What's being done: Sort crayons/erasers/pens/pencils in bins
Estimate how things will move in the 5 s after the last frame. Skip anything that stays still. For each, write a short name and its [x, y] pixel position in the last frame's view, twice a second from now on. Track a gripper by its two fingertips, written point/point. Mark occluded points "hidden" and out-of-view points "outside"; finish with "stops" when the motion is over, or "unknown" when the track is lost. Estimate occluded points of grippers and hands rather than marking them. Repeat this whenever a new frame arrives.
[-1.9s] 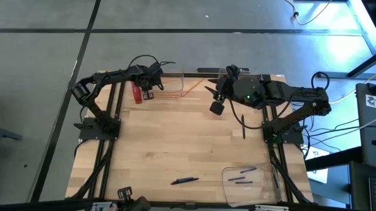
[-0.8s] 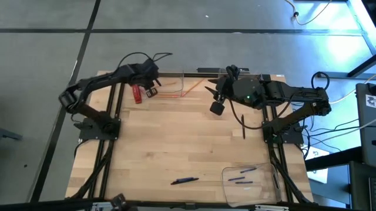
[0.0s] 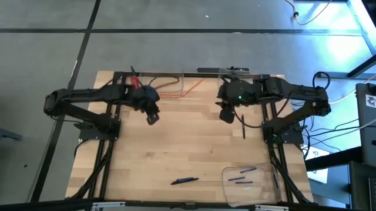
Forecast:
black pen: [243, 127] [243, 127] [243, 127] [243, 127] [243, 127] [243, 127] [243, 126] [241, 123] [239, 120] [240, 107] [241, 92]
robot's left gripper: [158, 109]/[160, 111] [160, 119]/[161, 122] [163, 125]/[163, 128] stops
robot's right gripper: [215, 103]/[217, 98] [234, 111]/[238, 108] [239, 123]/[244, 121] [240, 120]/[245, 119] [241, 119]/[246, 119] [241, 119]/[245, 119] [242, 119]/[244, 119] [242, 119]/[244, 119] [238, 115]/[239, 114] [231, 104]/[232, 104] [231, 85]/[233, 84]

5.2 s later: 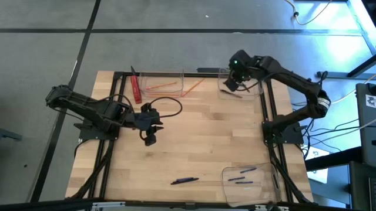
black pen: [242, 86] [241, 79] [238, 83] [233, 89] stops
robot's left gripper: [163, 125]/[163, 128] [163, 122]/[164, 125] [163, 121]/[164, 125] [163, 121]/[164, 125] [163, 125]/[164, 128] [159, 134]/[161, 137] [155, 148]/[156, 151] [166, 170]/[166, 174] [175, 170]/[175, 174] [180, 176]/[180, 180] [181, 177]/[181, 181]
robot's right gripper: [235, 77]/[236, 76] [233, 73]/[234, 72] [230, 80]/[231, 79] [230, 80]/[232, 76] [230, 77]/[233, 71] [211, 93]/[213, 86] [213, 152]/[210, 143] [213, 182]/[210, 172] [213, 182]/[210, 172] [212, 181]/[210, 171] [209, 178]/[207, 168]

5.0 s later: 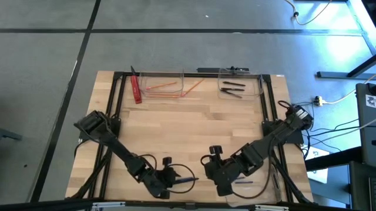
robot's left gripper: [181, 177]/[181, 181] [170, 183]/[169, 187] [165, 177]/[165, 181] [167, 173]/[167, 177] stops
robot's right gripper: [209, 178]/[207, 168] [195, 173]/[193, 165] [191, 173]/[189, 165] [186, 178]/[184, 171] [186, 180]/[184, 172] [186, 180]/[184, 173] [187, 181]/[185, 173] [186, 177]/[184, 170] [186, 175]/[185, 170] stops

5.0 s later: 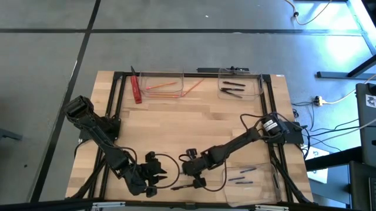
blue pen: [189, 172] [190, 168] [194, 165] [202, 159] [223, 158] hidden hidden hidden hidden hidden hidden
robot's left gripper: [167, 173]/[167, 177] [167, 173]/[167, 177] [167, 173]/[167, 177] [167, 173]/[167, 177] [175, 163]/[175, 167] [184, 157]/[184, 160] [184, 157]/[184, 161] [184, 157]/[184, 161] [184, 158]/[184, 161] [180, 165]/[179, 169] [170, 177]/[170, 180]
robot's right gripper: [187, 172]/[187, 172] [189, 168]/[189, 167] [190, 166]/[189, 165] [200, 159]/[200, 158] [222, 157]/[222, 156] [244, 172]/[244, 171] [247, 183]/[247, 182] [248, 178]/[248, 177] [248, 181]/[248, 178] [244, 184]/[244, 180] [234, 189]/[234, 185]

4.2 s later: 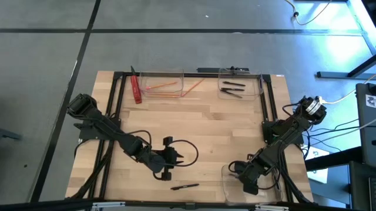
robot's left gripper: [183, 158]/[183, 162] [175, 170]/[175, 174] [167, 180]/[167, 184] [165, 180]/[165, 183] [166, 178]/[166, 182] [166, 178]/[166, 182] [165, 177]/[165, 181] stops
robot's right gripper: [248, 181]/[248, 178] [242, 185]/[242, 182] [223, 187]/[222, 182] [203, 186]/[201, 182] [198, 184]/[198, 180] [194, 178]/[194, 173] [194, 185]/[191, 177] [189, 178]/[186, 171] [188, 182]/[185, 174] [189, 187]/[187, 180] [190, 188]/[187, 181]

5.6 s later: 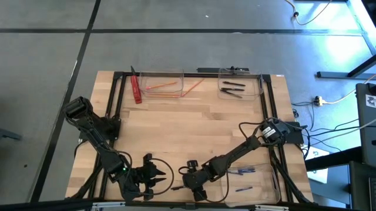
black pen: [184, 186] [184, 183] [184, 182] [184, 178] [184, 170] [187, 156] [197, 132] [220, 103] [235, 84] stops
robot's left gripper: [166, 175]/[166, 178] [166, 175]/[166, 178] [166, 175]/[166, 178] [166, 175]/[166, 178] [166, 175]/[166, 179] [166, 174]/[166, 178] [173, 163]/[174, 166] [181, 134]/[182, 137] [183, 114]/[185, 117] [183, 108]/[184, 111] [183, 108]/[184, 111]
robot's right gripper: [189, 185]/[187, 178] [188, 181]/[188, 179] [188, 181]/[188, 179] [188, 181]/[188, 179] [188, 170]/[188, 168] [189, 159]/[189, 158] [200, 136]/[201, 134] [222, 107]/[223, 105] [237, 89]/[238, 87] stops

